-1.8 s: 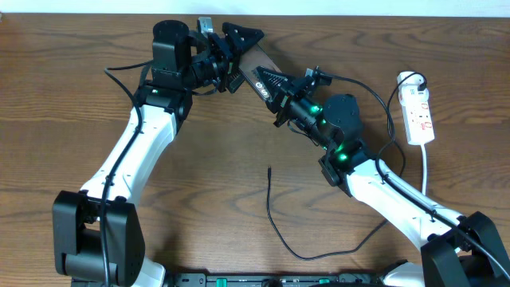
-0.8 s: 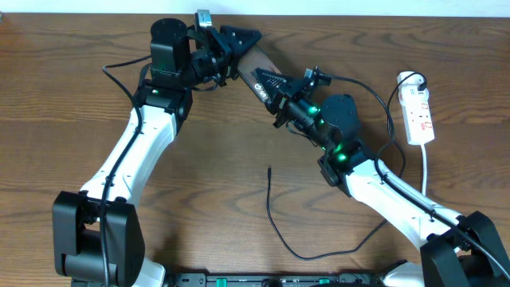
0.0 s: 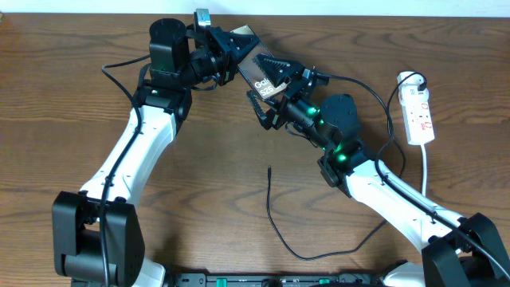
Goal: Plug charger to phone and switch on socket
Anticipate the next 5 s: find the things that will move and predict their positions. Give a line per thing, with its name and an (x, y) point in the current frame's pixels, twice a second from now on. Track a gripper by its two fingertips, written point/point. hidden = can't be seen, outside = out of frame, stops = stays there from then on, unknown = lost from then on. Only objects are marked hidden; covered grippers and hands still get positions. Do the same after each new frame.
Galaxy smartphone: (256, 63) (210, 61) (181, 77) stops
robot's left gripper: (258, 41)/(259, 40) (212, 38)/(212, 37) (194, 54)/(194, 55) stops
robot's right gripper: (258, 59)/(248, 92) (261, 64)/(261, 87) (236, 132)/(258, 142) (233, 179)/(258, 170) (239, 172)/(270, 169) (253, 177)/(281, 179) (259, 174)/(279, 177) (262, 177)/(281, 180) (258, 179)/(273, 180) stops

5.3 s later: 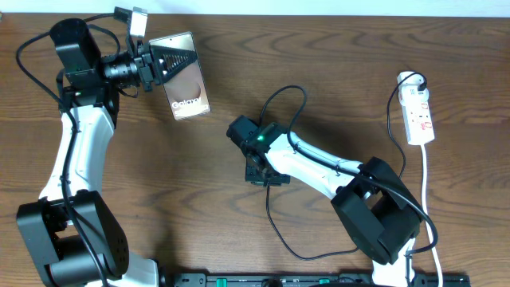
Galaxy smartphone: (179, 76) (179, 76) (179, 76) (179, 76) (179, 73) (177, 61) (163, 49) (156, 48) (160, 51) (165, 52) (168, 53)
black charging cable: (379, 226) (379, 226) (375, 226) (365, 224) (353, 221) (338, 208) (327, 196) (320, 188) stops
robot's left gripper: (194, 55)/(194, 56) (194, 55)/(194, 56) (194, 55)/(194, 56) (194, 55)/(194, 56) (194, 55)/(194, 56) (189, 39)/(190, 40) (156, 19)/(157, 18) (156, 20)/(156, 19) (164, 24)/(164, 24) (168, 25)/(168, 24) (175, 26)/(176, 25)
robot's right gripper: (264, 179)/(270, 179) (267, 179)/(267, 179) (264, 179)/(269, 179) (267, 180)/(267, 180) (226, 165)/(226, 165) (209, 139)/(209, 139) (201, 114)/(201, 114) (201, 105)/(201, 105) (201, 105)/(201, 105) (197, 110)/(197, 110) (197, 112)/(197, 112)

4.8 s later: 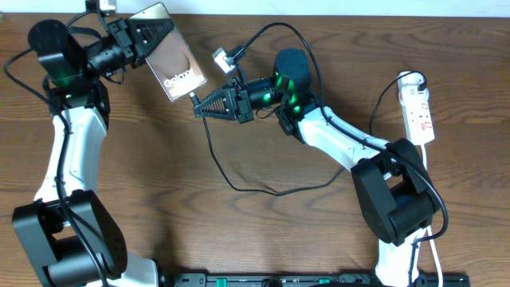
Galaxy smartphone: (167, 53) (170, 53) (170, 55) (170, 55) (170, 56) (168, 59) (148, 77) (147, 106) (165, 129) (177, 147) (180, 152)
black charging cable: (319, 187) (319, 187) (319, 187) (319, 187) (319, 187) (319, 187) (317, 180) (322, 185) (328, 198) (333, 205) (334, 207)
robot's left gripper: (173, 25)/(173, 25) (176, 26)/(176, 26) (178, 29)/(178, 29) (178, 29)/(178, 29) (178, 29)/(178, 29) (179, 33)/(180, 32) (140, 46)/(140, 46) (149, 83)/(149, 82) (165, 111)/(166, 110) (178, 131)/(179, 130) (180, 139)/(182, 138)
robot's right gripper: (196, 111)/(196, 111) (197, 112)/(197, 112) (196, 113)/(196, 113) (196, 108)/(196, 108) (196, 106)/(196, 106) (200, 100)/(200, 91) (219, 84)/(221, 81) (231, 101)/(249, 109) (251, 92)/(282, 96) stops

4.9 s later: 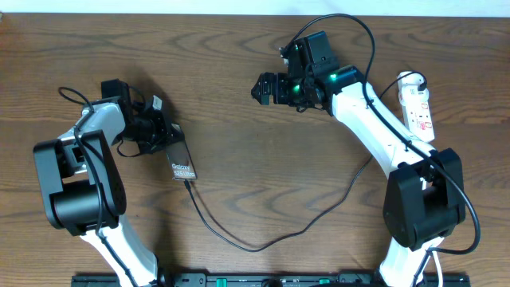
black charging cable: (334, 206) (335, 207) (341, 212) stops
robot's left gripper: (180, 138)/(181, 138) (179, 140)/(184, 137) (179, 142)/(185, 137) (176, 147)/(184, 141) (171, 149)/(181, 143) (169, 151)/(179, 145) (167, 153)/(178, 147) (161, 159)/(175, 151) (155, 158)/(183, 144) (159, 118)/(186, 111) (120, 93)/(162, 98)
robot's right gripper: (253, 92)/(285, 96) (253, 93)/(285, 97) (253, 93)/(285, 97) (253, 93)/(285, 97) (253, 94)/(285, 97) (254, 94)/(285, 97) (254, 94)/(285, 97) (254, 94)/(285, 98) (254, 94)/(285, 98) (254, 94)/(286, 97) (263, 91)/(296, 94)

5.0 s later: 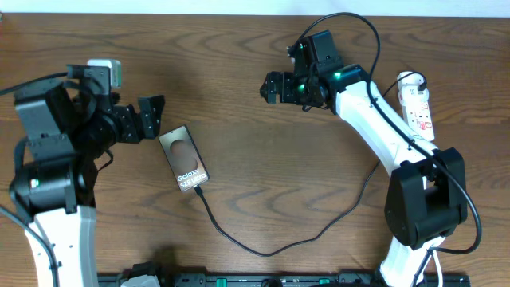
robot's left gripper: (120, 93)/(162, 98) (97, 84)/(145, 87) (94, 85)/(142, 87) (97, 94)/(145, 95) (99, 97)/(145, 97) (100, 101)/(147, 101) stops
robot's right gripper: (263, 91)/(296, 94) (282, 90)/(316, 94) (378, 54)/(414, 69) (462, 74)/(496, 95) (433, 114)/(464, 128) (413, 104)/(443, 108) (402, 99)/(432, 103) (400, 98)/(430, 102) (397, 100)/(425, 104) (394, 97)/(422, 102) (394, 97)/(422, 103)

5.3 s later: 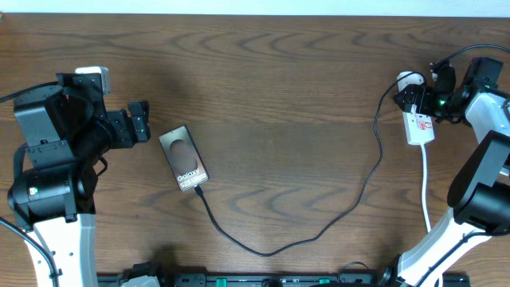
robot's right gripper: (395, 98)/(424, 104) (395, 99)/(423, 106) (395, 98)/(424, 104) (394, 97)/(423, 104) (395, 97)/(423, 104) (393, 97)/(422, 104) (392, 96)/(421, 104) (392, 95)/(421, 103) (392, 96)/(420, 104) (387, 99)/(415, 111) (430, 101)/(462, 119)

